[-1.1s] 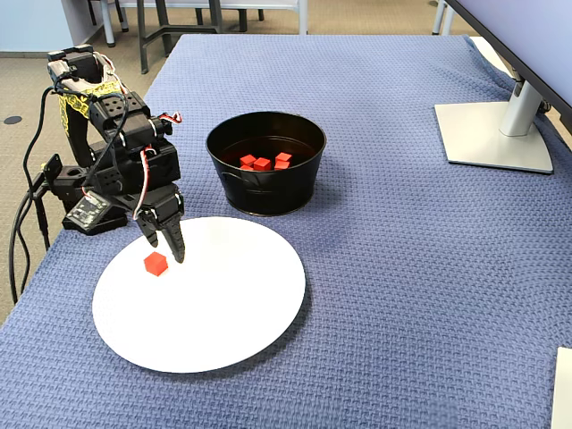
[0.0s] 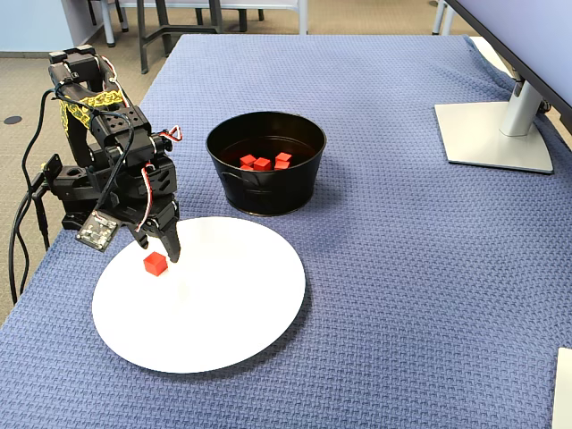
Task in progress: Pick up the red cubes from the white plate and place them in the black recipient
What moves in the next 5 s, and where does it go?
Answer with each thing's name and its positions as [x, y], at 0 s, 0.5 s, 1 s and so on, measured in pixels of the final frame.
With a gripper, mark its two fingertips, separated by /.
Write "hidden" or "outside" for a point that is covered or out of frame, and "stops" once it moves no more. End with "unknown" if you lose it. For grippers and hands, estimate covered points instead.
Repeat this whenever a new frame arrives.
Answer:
red cube: [156, 264] [156, 264] [150, 262] [187, 207] hidden hidden hidden hidden hidden hidden hidden
gripper: [149, 251]/[165, 259] [146, 260]/[160, 265] [147, 261]/[149, 262] [182, 210]/[185, 210] [257, 137]/[260, 135] [236, 138]/[268, 123] [229, 168]/[258, 160] [219, 178]/[245, 172] [196, 183]/[219, 176] [183, 213]/[203, 207] [183, 218]/[199, 213]

